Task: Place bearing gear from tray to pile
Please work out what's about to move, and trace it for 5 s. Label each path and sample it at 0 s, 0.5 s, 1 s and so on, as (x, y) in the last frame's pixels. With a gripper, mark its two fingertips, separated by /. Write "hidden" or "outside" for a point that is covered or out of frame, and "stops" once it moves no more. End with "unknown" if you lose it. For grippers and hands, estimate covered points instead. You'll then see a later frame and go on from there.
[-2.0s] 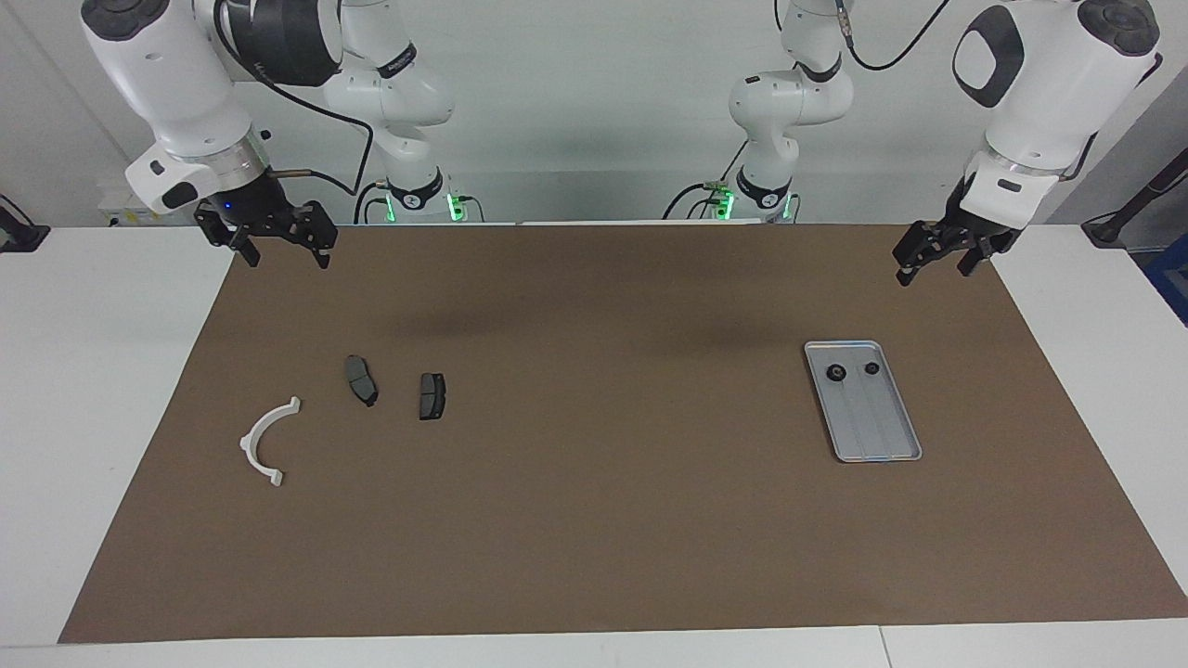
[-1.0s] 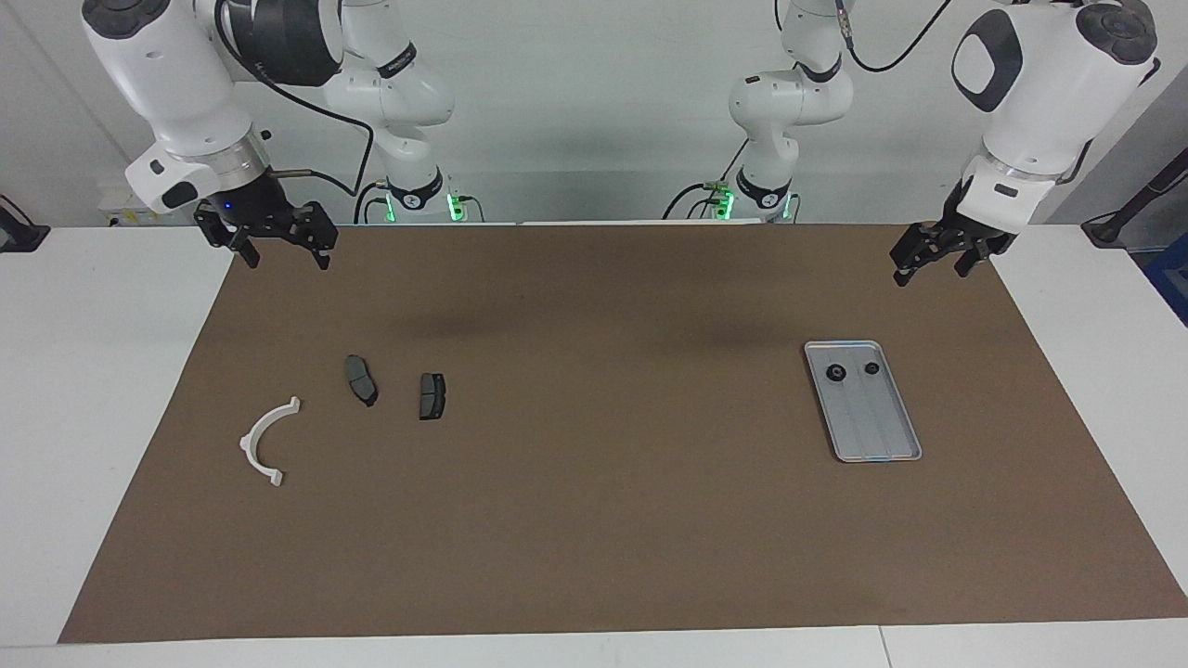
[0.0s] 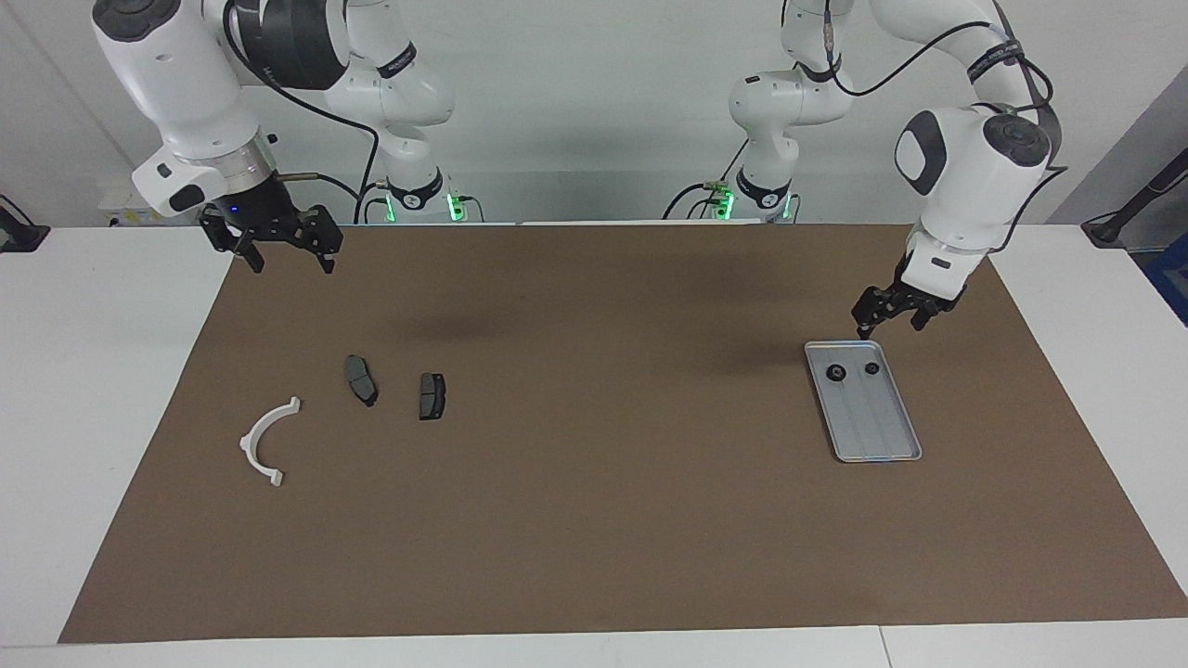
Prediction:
larger black bearing gear: (835, 373) (835, 373) (835, 373) (835, 373) (835, 373) (835, 373) (835, 373) (837, 373) (801, 373) (692, 370) (620, 376)
robot's left gripper: (865, 338)/(914, 328) (844, 357)/(881, 347) (832, 364)/(867, 353) (818, 377)/(853, 368) (822, 378)/(852, 369) (822, 380)/(852, 372) (823, 380)/(850, 374) (829, 380)/(845, 376) (824, 385)/(840, 379) (696, 373)/(712, 365) (596, 391)/(612, 383)

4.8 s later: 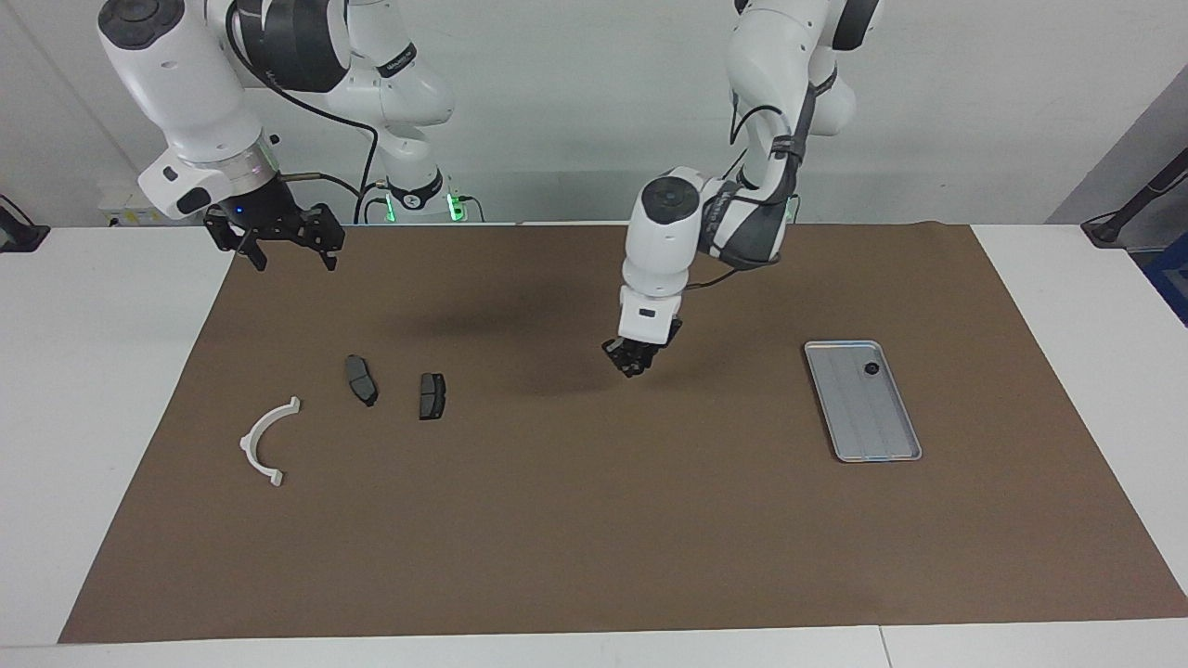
larger black bearing gear: (629, 367) (607, 387) stops
robot's left gripper: (630, 375)/(646, 367) (596, 403)/(610, 394) (596, 404)/(610, 395) (599, 407)/(620, 392) (649, 402)/(687, 371) (750, 374)/(794, 351) (824, 374)/(867, 362) (860, 374)/(898, 364) stops
robot's right gripper: (265, 266)/(330, 266) (263, 268)/(328, 268) (267, 272)/(331, 271) (266, 274)/(330, 274) (267, 281)/(331, 280) (319, 354)/(384, 350) (492, 370)/(554, 371) (566, 345)/(625, 344) (572, 367)/(627, 365) (572, 371)/(624, 369) (586, 375)/(636, 371)

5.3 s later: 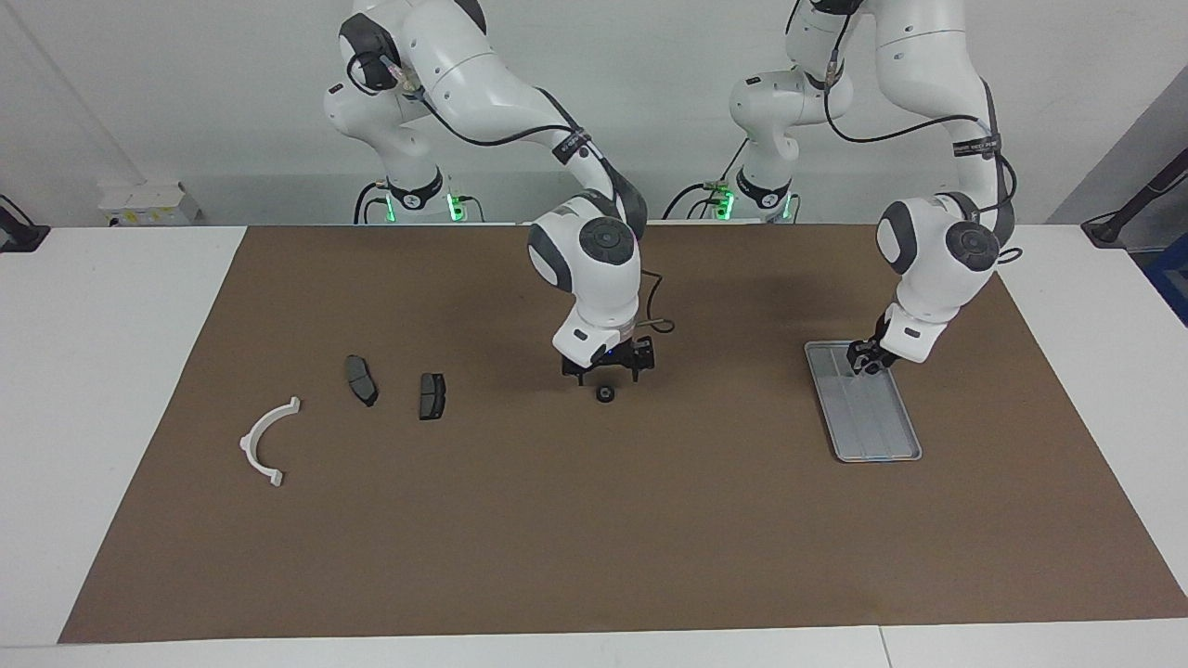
larger black bearing gear: (605, 393) (605, 393) (605, 393) (604, 394) (585, 396) (508, 402) (411, 410) (342, 417) (323, 424) (330, 436) (336, 446)
smaller black bearing gear: (871, 367) (871, 367) (870, 368) (867, 370) (860, 373) (781, 371) (672, 374) (617, 384) stops
robot's left gripper: (858, 372)/(885, 365) (857, 373)/(884, 366) (856, 373)/(883, 366) (863, 371)/(874, 369) (865, 377)/(876, 374) (786, 377)/(797, 372) (665, 371)/(676, 365) (611, 394)/(621, 388) (606, 394)/(616, 388) (602, 399)/(624, 384) (643, 406)/(679, 376)
robot's right gripper: (583, 383)/(633, 379) (583, 387)/(632, 383) (584, 392)/(630, 389) (595, 395)/(613, 393) (581, 398)/(600, 397) (500, 403)/(521, 401) (407, 413)/(430, 408) (311, 423)/(333, 416) (315, 429)/(336, 422) (322, 438)/(342, 431) (327, 449)/(347, 441)

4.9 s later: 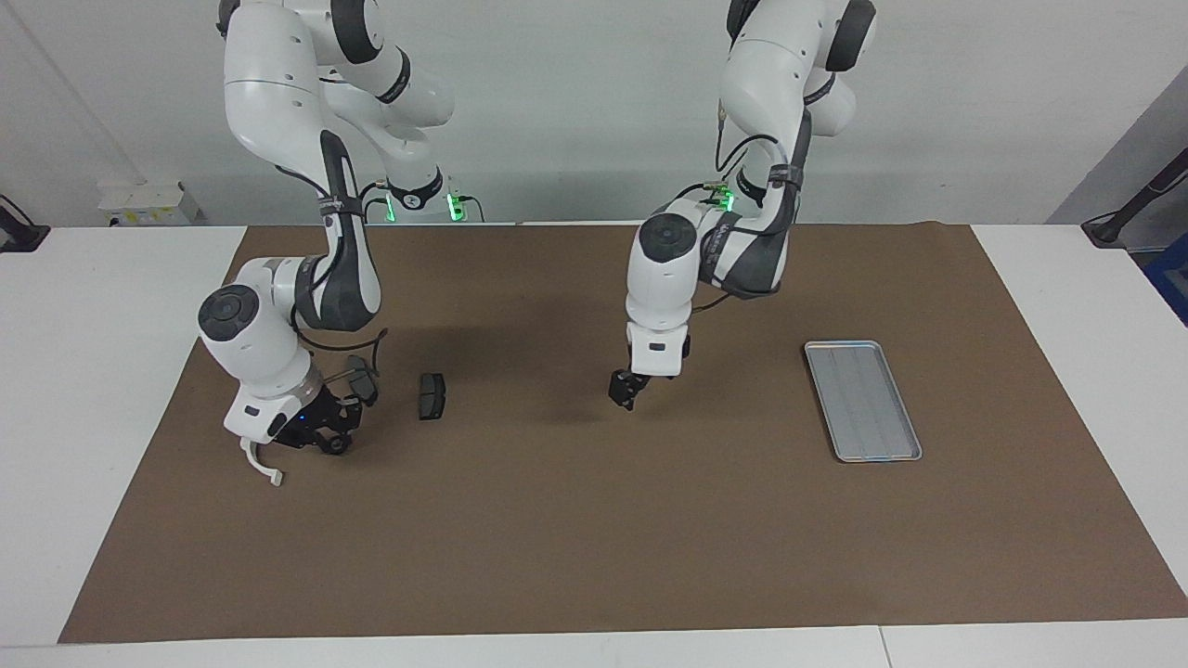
smaller black bearing gear: (614, 390) (614, 390) (614, 390) (614, 390) (614, 390) (614, 390) (614, 390) (614, 390) (609, 390) (536, 404) (423, 439)
robot's left gripper: (627, 408)/(664, 379) (761, 368)/(800, 337) (857, 310)/(906, 288) (898, 274)/(951, 257) (889, 272)/(943, 260) stops
robot's right gripper: (327, 448)/(347, 441) (322, 450)/(351, 440) (348, 426)/(405, 413) (523, 352)/(579, 349) (580, 350)/(632, 346) (585, 373)/(635, 368) (589, 386)/(638, 381) (592, 392)/(636, 387) (600, 394)/(621, 392) (533, 405)/(547, 404) (392, 451)/(407, 446)

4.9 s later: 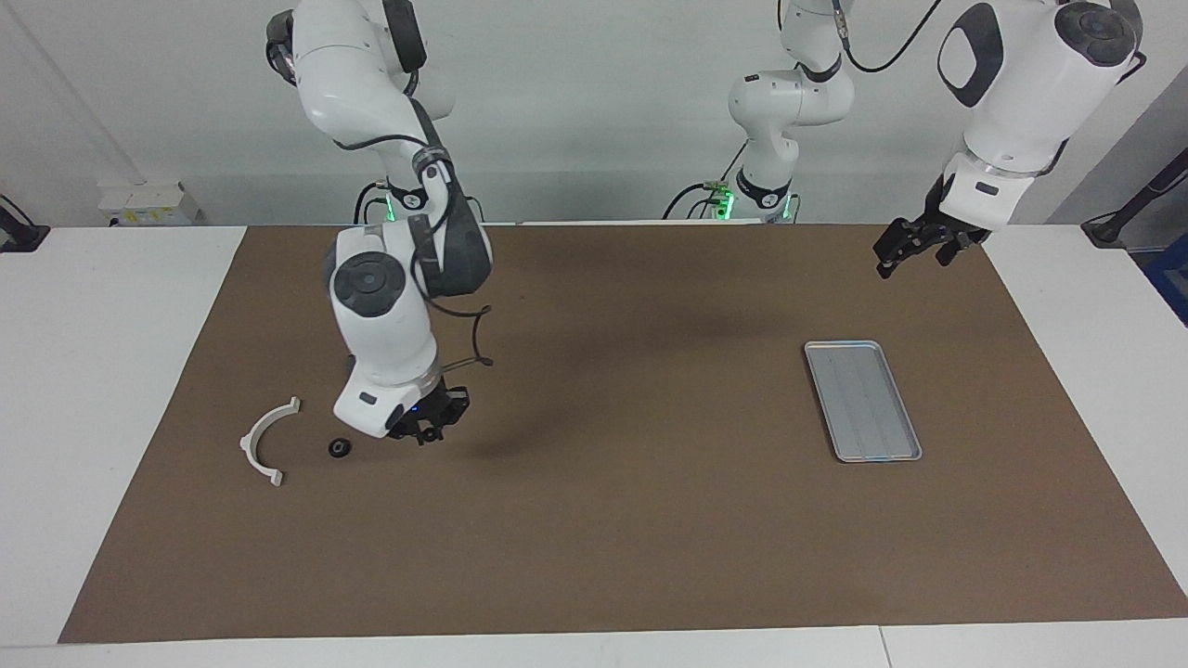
smaller black bearing gear: (429, 436) (410, 446) (392, 455) stops
robot's right gripper: (423, 440)/(438, 436) (385, 461)/(398, 456) (386, 460)/(400, 455) (356, 451)/(411, 434) (308, 364)/(374, 352) (260, 236)/(330, 234) (266, 246)/(328, 249) (275, 246)/(339, 248) stops

